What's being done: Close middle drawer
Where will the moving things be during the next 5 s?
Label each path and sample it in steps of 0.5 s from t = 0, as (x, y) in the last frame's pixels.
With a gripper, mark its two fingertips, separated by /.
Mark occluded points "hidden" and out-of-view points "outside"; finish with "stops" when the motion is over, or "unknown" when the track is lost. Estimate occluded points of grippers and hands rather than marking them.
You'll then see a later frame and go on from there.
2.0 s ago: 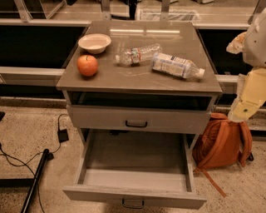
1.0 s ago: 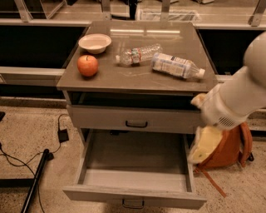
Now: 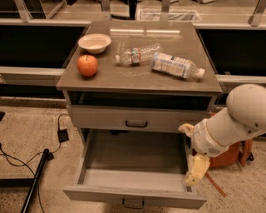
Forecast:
gray drawer with black handle: (135, 170) (135, 170) (135, 170) (135, 170) (135, 170) (135, 170) (135, 170) (135, 170) (135, 170) (135, 163) (136, 161)
gripper with yellow fingers: (179, 129)/(187, 184) (165, 151)/(174, 208) (162, 157)/(175, 211) (160, 170)/(169, 211) (158, 182)/(162, 211) (156, 192)/(157, 208) (155, 196)/(155, 200) (154, 198)/(154, 201) (153, 198)/(152, 202) (152, 190)/(151, 193) (151, 187)/(151, 190)

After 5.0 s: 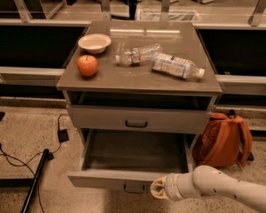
gray drawer with black handle: (136, 161) (136, 160) (136, 158) (136, 157) (136, 156) (136, 155) (136, 151) (137, 149) stops
gripper with yellow fingers: (151, 187)/(151, 190) (151, 187)/(151, 190) (152, 186)/(152, 190) (153, 184)/(153, 187) (154, 183)/(153, 186) (154, 178)/(154, 194) (157, 165)/(157, 209) (156, 163)/(156, 208) (155, 164)/(155, 199) (154, 167)/(154, 186) (153, 169)/(153, 172)

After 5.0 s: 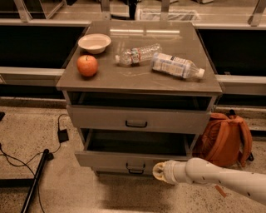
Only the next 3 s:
gray drawer with black handle: (137, 149) (137, 148) (137, 146) (137, 146) (137, 146) (137, 141) (137, 141)
gripper with yellow fingers: (153, 169)/(153, 172) (156, 166)/(156, 169) (158, 163)/(157, 166) (158, 161)/(157, 170) (158, 159)/(156, 174) (163, 148)/(158, 188) (162, 154)/(160, 198)

